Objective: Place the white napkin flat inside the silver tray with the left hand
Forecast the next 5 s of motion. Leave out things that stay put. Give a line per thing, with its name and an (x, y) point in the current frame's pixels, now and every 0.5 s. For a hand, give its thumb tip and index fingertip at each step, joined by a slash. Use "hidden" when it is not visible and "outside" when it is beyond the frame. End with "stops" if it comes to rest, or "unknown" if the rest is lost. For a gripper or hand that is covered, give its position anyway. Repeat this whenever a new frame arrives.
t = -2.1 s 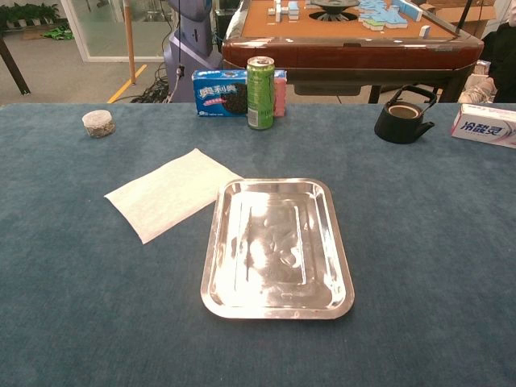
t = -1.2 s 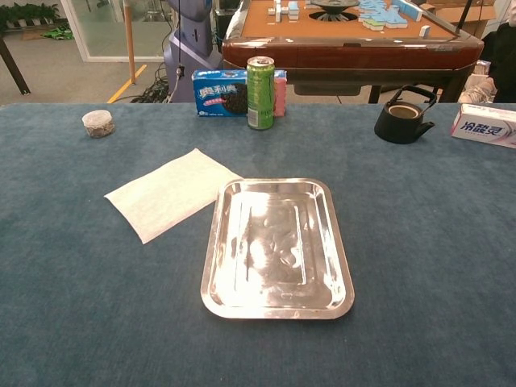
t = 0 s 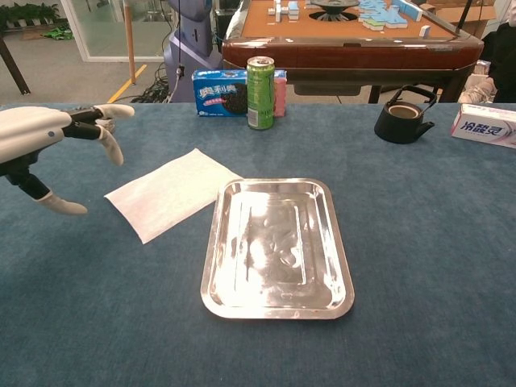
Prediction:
left robot hand: (85, 211)/(120, 163) (101, 216)/(134, 171) (111, 223)/(138, 186) (112, 226)/(135, 194) (115, 228)/(138, 197) (119, 228)/(140, 199) (124, 223)/(140, 200) (127, 215)/(135, 202) (127, 210)/(129, 204) (128, 206)/(129, 202) (122, 195)/(124, 192)

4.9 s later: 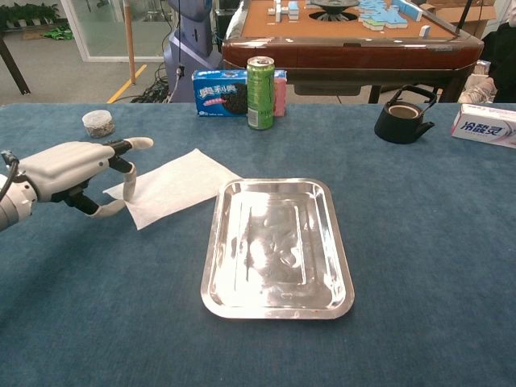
white napkin: (170, 187) (161, 173) (148, 156) (165, 145) (196, 130) (231, 157) (216, 194) (199, 210) (193, 218) (195, 234) (201, 251)
left robot hand: (125, 202)/(127, 199) (108, 164)/(111, 161) (101, 119)/(104, 115) (134, 79)/(137, 74) (188, 49)/(192, 44) (197, 79)/(200, 73) (170, 137)/(173, 133) (142, 164)/(146, 160) (132, 188)/(136, 184) (132, 212)/(136, 209) (138, 237)/(143, 235)

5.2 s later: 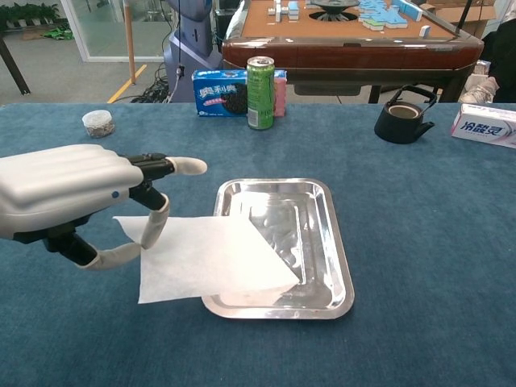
white napkin: (204, 257) (211, 251) (215, 248) (228, 262) (239, 262) (241, 259) (241, 259) (241, 259) (241, 259) (236, 261) (242, 265)
left robot hand: (140, 248)/(146, 246) (149, 241)/(154, 239) (156, 243)/(160, 241) (165, 265)/(173, 262) (171, 270)/(191, 257) (170, 272)/(206, 238) (171, 255)/(240, 205) (182, 257)/(248, 224) (190, 289)/(256, 261) (180, 291)/(241, 268) (186, 299)/(246, 276)

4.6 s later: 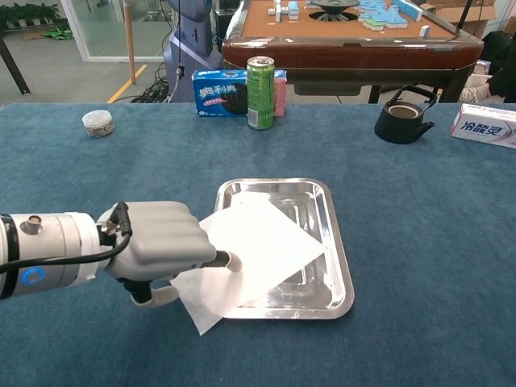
white napkin: (235, 261) (244, 266) (247, 258) (248, 252) (248, 252) (244, 248) (245, 242) stops
left robot hand: (177, 292)/(238, 268) (188, 301)/(248, 277) (197, 292)/(253, 270) (207, 285)/(260, 264) (219, 283)/(274, 264) (217, 275)/(268, 257) (221, 268)/(269, 251) (226, 262)/(273, 244) (218, 254)/(268, 237) (189, 256)/(242, 238) (179, 272)/(233, 254)

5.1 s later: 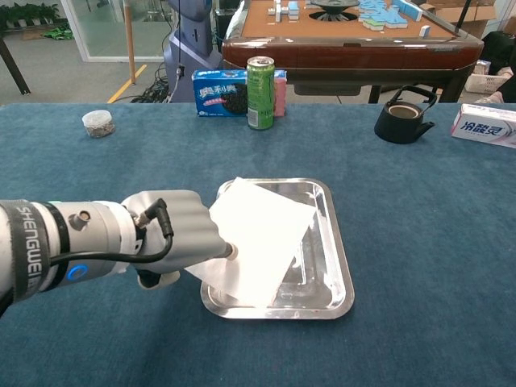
white napkin: (247, 239) (255, 246) (257, 247) (257, 247) (263, 249) (267, 248) (268, 247) (269, 246) (272, 242) (275, 248) (274, 246)
left robot hand: (178, 275)/(232, 257) (201, 283)/(257, 266) (202, 279)/(256, 262) (198, 280)/(250, 263) (208, 282)/(260, 264) (217, 277)/(268, 259) (223, 278)/(274, 260) (229, 278)/(280, 259) (234, 275)/(283, 255) (238, 279)/(288, 259) (238, 274)/(287, 255)

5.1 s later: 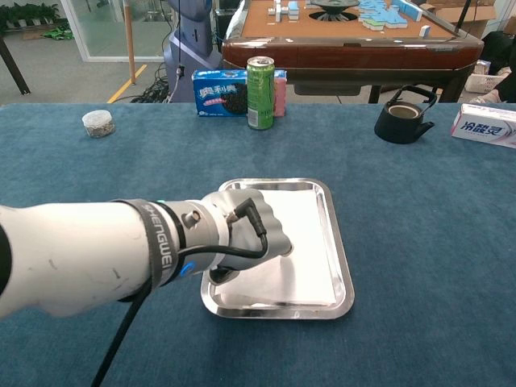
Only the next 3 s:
left robot hand: (238, 273)/(287, 254) (214, 239)/(265, 219) (121, 171)/(176, 139) outside outside outside outside

